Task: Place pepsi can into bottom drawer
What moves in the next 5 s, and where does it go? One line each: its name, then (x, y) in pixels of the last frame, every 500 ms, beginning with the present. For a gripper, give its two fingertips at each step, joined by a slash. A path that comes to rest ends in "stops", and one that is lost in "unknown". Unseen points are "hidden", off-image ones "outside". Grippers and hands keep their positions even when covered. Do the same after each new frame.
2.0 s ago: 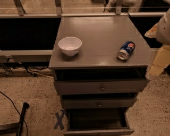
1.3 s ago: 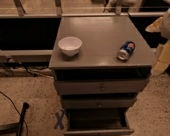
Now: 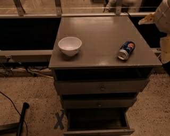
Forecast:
blue pepsi can: (126, 50) (126, 50) (126, 50) (126, 50) (126, 50) (126, 50) (126, 50) (127, 51) (128, 52) (129, 52) (133, 48)
robot gripper: (139, 23)/(164, 62) (139, 23)/(168, 61) (136, 24)/(167, 60) (132, 28)/(162, 59) (128, 31)/(158, 58) (120, 33)/(150, 56) (114, 35)/(144, 53) (114, 40)/(142, 55) (117, 45)/(139, 56) (121, 50)/(136, 57) (125, 47)/(139, 53)

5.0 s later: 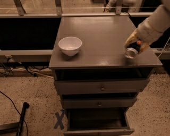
blue pepsi can: (133, 48) (142, 43) (148, 43) (146, 46) (144, 50) (146, 52) (144, 54) (141, 61) (140, 65) (139, 66) (137, 71)
robot gripper: (125, 47)/(139, 53) (133, 39)/(149, 49) (139, 39)/(155, 51) (137, 43)/(152, 54) (135, 47)/(150, 56) (137, 51)/(151, 59) (135, 54)/(148, 60) (133, 62)/(145, 62) (132, 67)/(144, 64) (131, 70)/(143, 65) (130, 78)/(142, 67)

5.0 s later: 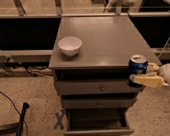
blue pepsi can: (137, 71) (137, 78) (135, 82) (127, 97) (124, 104) (124, 106) (128, 112) (125, 112) (120, 114) (117, 120) (116, 121)
robot gripper: (130, 78)/(142, 67) (131, 86)/(142, 73) (129, 90)/(140, 75) (123, 105)/(131, 89) (119, 111)/(126, 96) (120, 113)/(127, 99) (124, 117)/(131, 106) (121, 118)/(128, 106) (116, 120)/(122, 109) (114, 124)/(120, 115) (112, 125)/(118, 116)

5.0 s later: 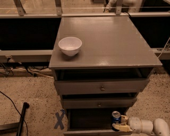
blue pepsi can: (116, 121) (118, 119) (121, 119) (120, 118) (118, 117) (117, 116) stops
robot gripper: (112, 125)/(118, 116) (115, 123)/(120, 114) (117, 123)/(123, 115) (117, 121)/(122, 114) (115, 121)/(120, 114) (114, 119)/(119, 113) stops

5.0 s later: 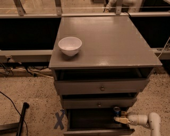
blue pepsi can: (117, 115) (117, 115) (116, 117) (115, 119) (114, 119) (113, 119) (110, 117) (109, 118) (108, 118) (107, 118) (106, 118)
robot gripper: (114, 118)/(119, 112) (114, 118)/(119, 112) (113, 119)/(118, 114) (112, 121)/(117, 117) (111, 121)/(116, 118) (109, 120)/(114, 117) (107, 118)/(112, 116) (106, 118)/(111, 117) (104, 120)/(109, 118) (104, 120)/(109, 118) (103, 120)/(108, 118)

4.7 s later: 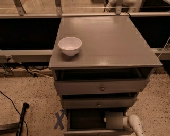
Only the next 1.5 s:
blue pepsi can: (107, 118) (105, 117) (103, 116) (101, 116)
robot gripper: (104, 120)/(109, 118) (102, 121)/(107, 118) (101, 122)/(106, 118) (100, 122)/(105, 118)

